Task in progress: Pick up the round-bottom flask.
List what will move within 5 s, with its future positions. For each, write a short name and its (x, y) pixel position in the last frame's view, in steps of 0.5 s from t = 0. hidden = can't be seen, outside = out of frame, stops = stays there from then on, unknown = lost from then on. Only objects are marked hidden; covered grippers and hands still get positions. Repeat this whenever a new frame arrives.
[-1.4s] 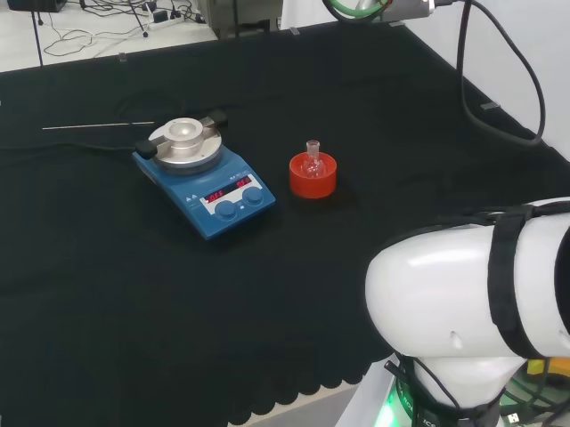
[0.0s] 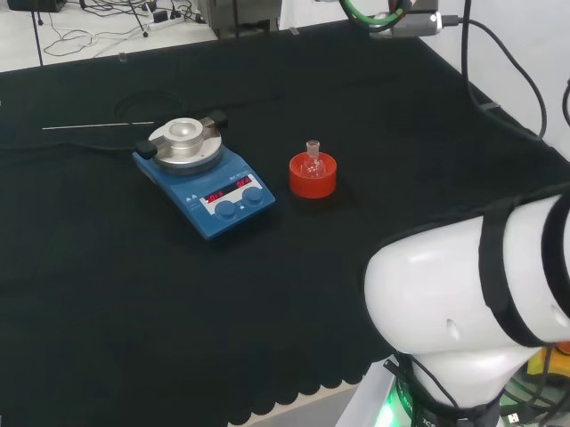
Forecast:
robot's hand: outside (336, 11) (340, 61) (329, 66) (332, 90) (328, 106) (326, 120) (321, 128) (316, 136) (313, 140) (314, 144)

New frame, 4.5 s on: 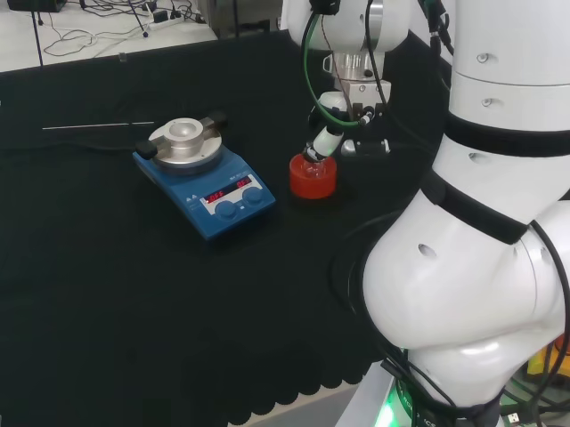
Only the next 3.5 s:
robot's hand: (313, 140) (314, 144) (314, 146) (310, 149) (315, 153) (313, 153) (315, 148) (318, 144)

